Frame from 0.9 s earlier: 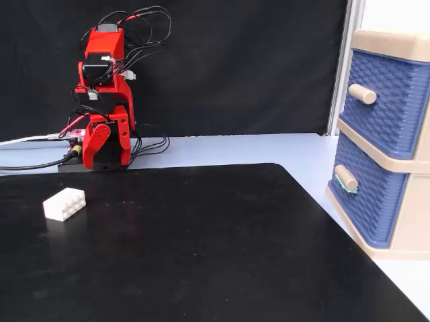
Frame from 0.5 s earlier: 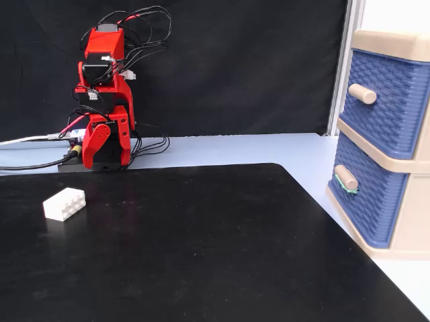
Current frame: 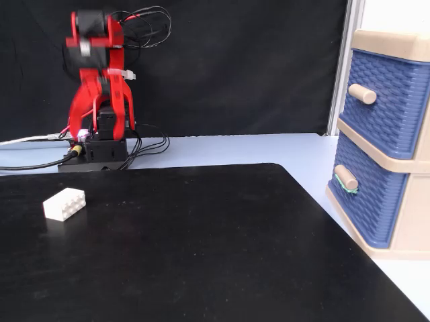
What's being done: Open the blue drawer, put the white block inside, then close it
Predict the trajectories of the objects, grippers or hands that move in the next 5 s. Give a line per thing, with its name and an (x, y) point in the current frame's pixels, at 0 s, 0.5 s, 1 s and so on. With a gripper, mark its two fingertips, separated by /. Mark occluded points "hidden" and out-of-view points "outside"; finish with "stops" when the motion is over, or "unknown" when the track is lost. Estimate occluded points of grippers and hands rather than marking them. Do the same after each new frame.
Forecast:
white block: (64, 204) (64, 204) (64, 204) (64, 204) (64, 204) (64, 204) (64, 204) (64, 203) (63, 201) (61, 200) (151, 78)
blue drawer with green-banded handle: (398, 188) (398, 188) (398, 188) (395, 188) (379, 187) (358, 186) (345, 185) stops
red gripper: (74, 137)/(118, 139) (246, 180)/(269, 154) (321, 196)/(332, 158) (340, 191)/(348, 162) (307, 183)/(318, 164) (198, 145)/(228, 130) (95, 143)/(137, 137) (40, 179)/(81, 183) (43, 189)/(79, 194) (46, 199)/(77, 205) (128, 86)/(176, 68)

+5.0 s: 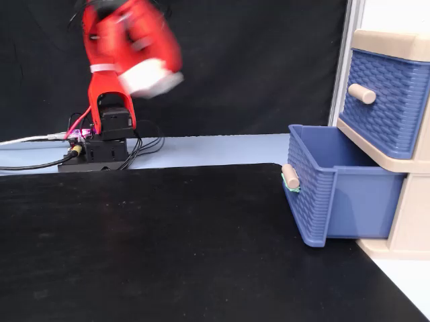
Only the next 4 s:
white block: (151, 78) (343, 107) hidden hidden hidden hidden hidden hidden hidden
blue drawer with green-banded handle: (345, 185) (345, 185) (345, 185) (345, 185) (375, 187) (394, 188) stops
red gripper: (128, 86)/(176, 68) (335, 123)/(361, 98) (314, 136)/(349, 111) (236, 165)/(278, 156) (285, 176)/(322, 161) (302, 176)/(340, 161) (107, 140)/(156, 142) (70, 146)/(115, 148) (84, 164)/(121, 162)

